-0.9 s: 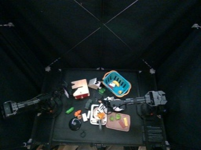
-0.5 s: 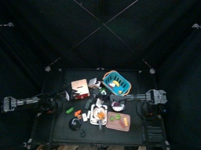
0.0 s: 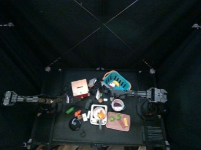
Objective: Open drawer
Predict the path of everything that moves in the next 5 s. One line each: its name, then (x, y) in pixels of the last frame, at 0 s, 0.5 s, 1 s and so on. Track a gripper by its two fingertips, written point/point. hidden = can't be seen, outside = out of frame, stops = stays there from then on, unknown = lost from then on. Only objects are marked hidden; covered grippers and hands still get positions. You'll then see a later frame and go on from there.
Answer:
left gripper: (81, 99)/(81, 100) (82, 99)/(82, 100) (82, 97)/(83, 99) (82, 96)/(84, 98) (82, 97)/(84, 99) (82, 97)/(84, 98) (81, 96)/(84, 98) (81, 96)/(83, 97) (82, 96)/(83, 97) (81, 97)/(82, 98) (80, 100)/(81, 101)
right gripper: (89, 92)/(90, 90) (87, 91)/(87, 90) (81, 89)/(81, 88) (79, 87)/(79, 86) (81, 86)/(81, 85) stops

